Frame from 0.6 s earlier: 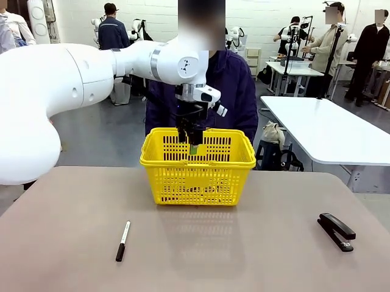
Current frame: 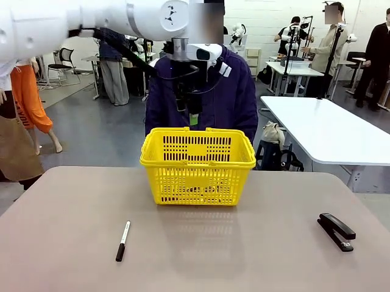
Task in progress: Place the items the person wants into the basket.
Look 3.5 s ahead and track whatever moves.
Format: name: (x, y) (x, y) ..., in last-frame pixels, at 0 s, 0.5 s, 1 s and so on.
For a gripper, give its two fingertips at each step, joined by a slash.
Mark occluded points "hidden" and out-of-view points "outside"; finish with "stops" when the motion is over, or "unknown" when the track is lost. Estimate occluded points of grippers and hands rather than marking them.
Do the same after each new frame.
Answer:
robot's left gripper: (194, 126)/(183, 112) (178, 138)/(166, 125) (184, 136)/(172, 123) (171, 126)/(164, 115) (69, 119)/(83, 107) (22, 131)/(31, 114) outside outside

